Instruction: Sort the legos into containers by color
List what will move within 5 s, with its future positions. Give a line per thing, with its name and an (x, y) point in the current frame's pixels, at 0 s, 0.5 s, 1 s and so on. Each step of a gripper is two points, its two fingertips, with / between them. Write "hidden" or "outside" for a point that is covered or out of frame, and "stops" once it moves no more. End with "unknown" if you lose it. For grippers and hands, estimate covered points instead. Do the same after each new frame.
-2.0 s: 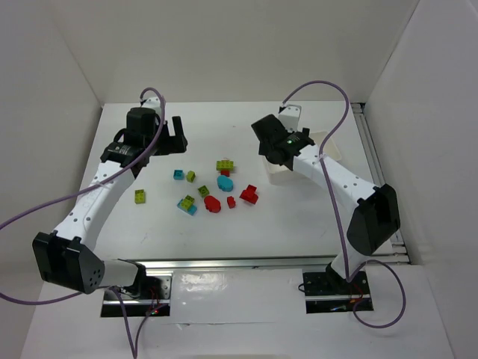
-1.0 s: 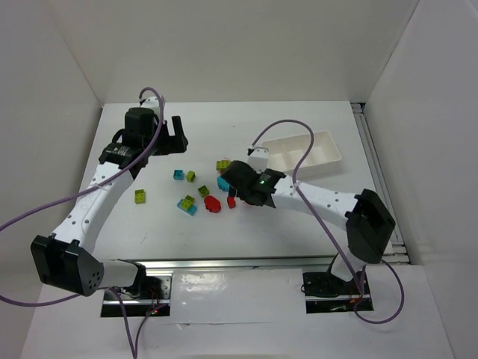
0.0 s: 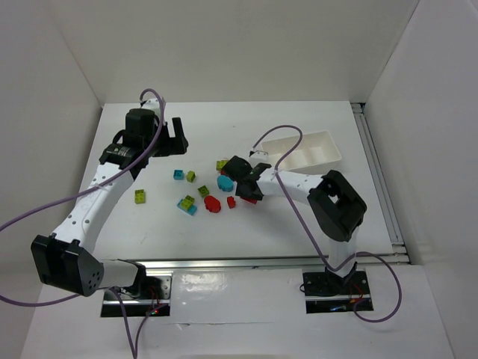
red lego brick: hidden hidden (259, 152) (256, 163) (253, 167) (250, 168) (249, 167) (257, 163) (275, 140) (281, 155) (272, 162)
red lego brick: (249, 197) (249, 189) (253, 156) (248, 167) (245, 172) (242, 171) (240, 168) (241, 167) (238, 158) (235, 151) (251, 142)
robot's left gripper: (161, 144)/(186, 143) (168, 147)/(192, 145) (207, 158)/(219, 167) (228, 173)/(235, 192) (238, 166)/(245, 188) (241, 164)/(247, 182) (243, 168)/(246, 176) (240, 169)/(244, 176) (237, 157)/(243, 162) (232, 156)/(239, 158) (248, 146)/(255, 147)
robot's right gripper: (246, 192)/(256, 194) (241, 188)/(250, 189) (255, 152)/(260, 154) (256, 162)/(258, 165) (250, 165)/(251, 168) (245, 166)/(246, 169) (244, 165)/(246, 169) (254, 163)/(256, 167) (272, 139)/(279, 142) (276, 151)/(287, 154) (287, 143)/(304, 148)

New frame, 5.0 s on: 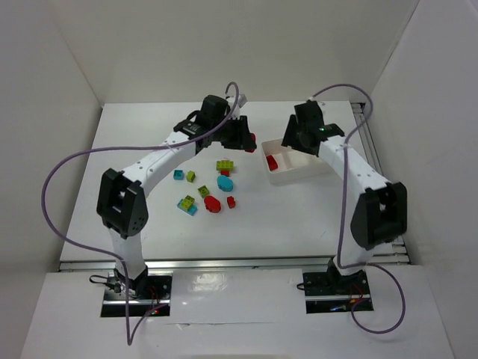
red lego brick: (251, 142) (271, 148) (283, 165) (277, 169) (277, 169) (277, 169) hidden (277, 169) hidden (277, 169) (277, 169)
small red lego brick: (231, 202) (231, 202) (231, 202) (231, 202) hidden hidden hidden (276, 154) hidden (273, 151) (273, 151)
robot's left gripper: (248, 146)/(255, 147) (269, 151)/(276, 151) (268, 149)/(283, 151) (223, 125)/(247, 127) (180, 139)/(205, 136) (178, 141)/(203, 138) (179, 143)/(203, 140) (189, 169)/(213, 168) (176, 161)/(200, 158) (157, 155)/(181, 148) (157, 156)/(182, 150)
robot's right gripper: (288, 143)/(304, 148) (320, 146)/(340, 157) (317, 151)/(338, 162) (264, 171)/(286, 173) (226, 213)/(245, 206) (225, 203)/(234, 201) (241, 176)/(247, 175) (277, 146)/(287, 147) (243, 155)/(262, 153) (208, 214)/(226, 201) (206, 207)/(216, 199)

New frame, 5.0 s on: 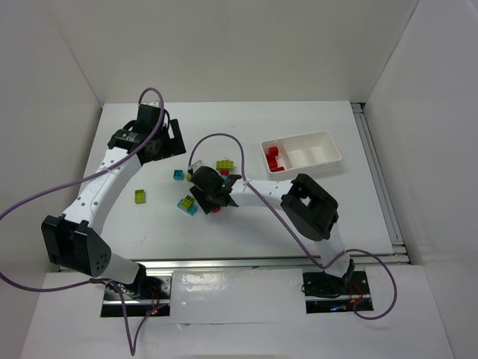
red rounded lego: (212, 203) (236, 178) (284, 149) hidden (276, 165) (276, 165) hidden (276, 165) stops
teal rounded lego: (225, 183) hidden (225, 183) (225, 183) (225, 183) (222, 184) (226, 180) (241, 141) (224, 123) (217, 116) (217, 116)
robot's left gripper: (157, 156)/(182, 150) (157, 156)/(182, 150) (160, 157)/(185, 151) (154, 157)/(179, 149) (150, 156)/(175, 148) (151, 156)/(175, 148) (154, 146)/(179, 139) (167, 155)/(190, 150) (170, 156)/(193, 152) (188, 132)/(208, 125) (212, 133)/(228, 122)
robot's right gripper: (206, 207)/(216, 199) (237, 162)/(249, 159) (280, 145)/(292, 147) (253, 152)/(266, 151) (216, 190)/(235, 180) (215, 184)/(226, 178) (221, 179)/(233, 174) (296, 132)/(305, 134) (275, 136)/(287, 137) (242, 128)/(262, 129) (245, 118)/(265, 119)

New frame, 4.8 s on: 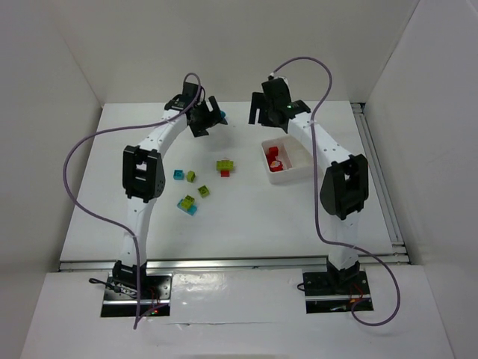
teal rounded lego: (217, 116) (217, 116) (217, 116) (217, 116) (214, 116) (211, 116) (211, 116) (212, 117) (224, 108) (286, 122) hidden
robot's left gripper: (208, 133)/(225, 124) (185, 129)/(201, 117) (166, 134)/(184, 121) (167, 139)/(185, 127) (166, 139)/(184, 127) (165, 140)/(183, 128) (164, 144)/(182, 132) (164, 145)/(182, 133) (167, 147)/(185, 136) (199, 138)/(218, 131) (227, 146)/(246, 142)
robot's right gripper: (252, 120)/(272, 123) (228, 117)/(246, 116) (217, 115)/(233, 114) (215, 115)/(229, 116) (207, 118)/(220, 118) (206, 122)/(220, 121) (209, 121)/(217, 120) (211, 124)/(217, 124) (217, 110)/(224, 110) (297, 127)/(306, 129) (300, 149)/(308, 151)

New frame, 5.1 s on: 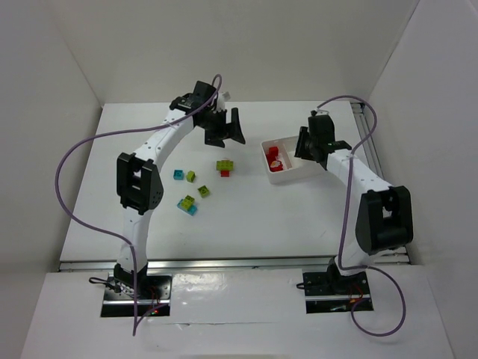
white divided tray: (301, 156) (301, 156) (299, 156) (274, 157) stops
red lego brick: (272, 160) (272, 160) hidden (247, 153) (247, 153) (247, 153) (247, 153) (247, 153) (247, 153) hidden (247, 153)
red lego brick: (277, 169) (277, 169) (274, 168) (246, 162) hidden (246, 162) (246, 162) (246, 162) (246, 162) (246, 162) hidden
small red lego brick: (273, 151) (273, 151) hidden (256, 150) (256, 150) (256, 150) (256, 150) (256, 150) (256, 150) hidden (256, 150)
red rounded lego: (276, 165) (276, 165) (274, 165) (246, 159) hidden (246, 159) (246, 159) (246, 159) (246, 159) hidden hidden
teal rounded lego: hidden (297, 159) hidden (273, 158) (273, 158) (273, 158) (273, 158) (273, 158) (273, 158) hidden (273, 158)
small lime green lego: (203, 191) (203, 191) (203, 191) (203, 191) (203, 191) (203, 191) hidden hidden (297, 165) hidden (297, 165)
robot's left gripper: (225, 146)/(244, 143) (201, 133)/(221, 129) (192, 138)/(213, 133) (161, 143)/(184, 136) (140, 140)/(162, 127) (143, 144)/(165, 132) (147, 145)/(169, 133) (162, 148)/(184, 139) (164, 145)/(186, 136) (156, 143)/(178, 135) (137, 149)/(159, 136)
robot's right gripper: (297, 152)/(307, 154) (269, 150)/(287, 150) (249, 160)/(259, 160) (225, 139)/(240, 137) (191, 193)/(206, 183) (198, 195)/(212, 187) (211, 182)/(218, 179) (292, 137)/(300, 139) (291, 144)/(308, 148) (210, 153)/(228, 148) (186, 177)/(203, 168)

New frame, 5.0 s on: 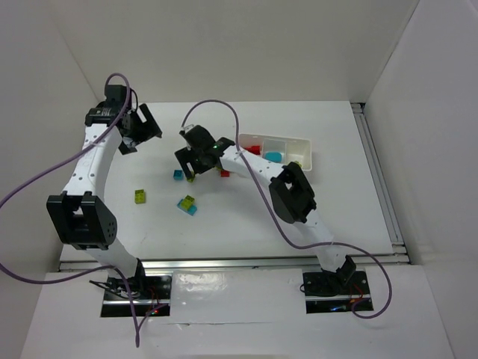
small lime green lego: (190, 177) hidden hidden hidden (300, 158) (290, 157) (290, 157) (290, 157) hidden hidden (290, 157)
rectangular lime green lego: (140, 197) (140, 197) (140, 197) (140, 197) (140, 197) (140, 197) (140, 197) (140, 197) (140, 197) (143, 194) (156, 175)
robot's left gripper: (137, 149)/(159, 136) (138, 148)/(160, 135) (139, 148)/(161, 136) (142, 150)/(163, 137) (143, 150)/(165, 138) (141, 153)/(163, 140) (126, 143)/(147, 128) (127, 183)/(148, 170) (129, 199)/(149, 186) (137, 199)/(150, 190) (148, 187)/(155, 183)
robot's right gripper: (187, 176)/(204, 167) (188, 180)/(198, 174) (200, 164)/(208, 160) (289, 137)/(298, 140) (293, 148)/(309, 153) (249, 144)/(264, 144) (173, 193)/(190, 182) (185, 187)/(202, 178) (227, 141)/(248, 139) (244, 141)/(263, 141) (294, 130)/(311, 137)

